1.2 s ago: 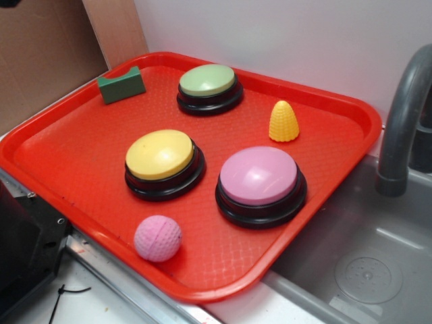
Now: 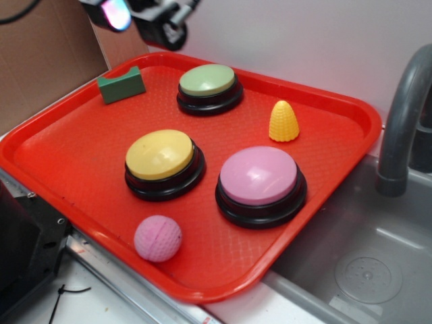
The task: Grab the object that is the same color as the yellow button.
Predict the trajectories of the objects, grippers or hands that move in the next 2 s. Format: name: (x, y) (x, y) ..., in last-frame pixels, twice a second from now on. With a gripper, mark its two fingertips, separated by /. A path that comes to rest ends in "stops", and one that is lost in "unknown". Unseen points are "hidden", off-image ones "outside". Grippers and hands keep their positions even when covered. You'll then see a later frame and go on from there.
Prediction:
yellow toy corn: (283, 123) (283, 123) (283, 123) (280, 119) (275, 112)
robot's right gripper: (120, 24)/(162, 36) (209, 75)/(259, 85) (250, 107)/(300, 120) (277, 117)/(321, 131) (269, 116)/(301, 126)

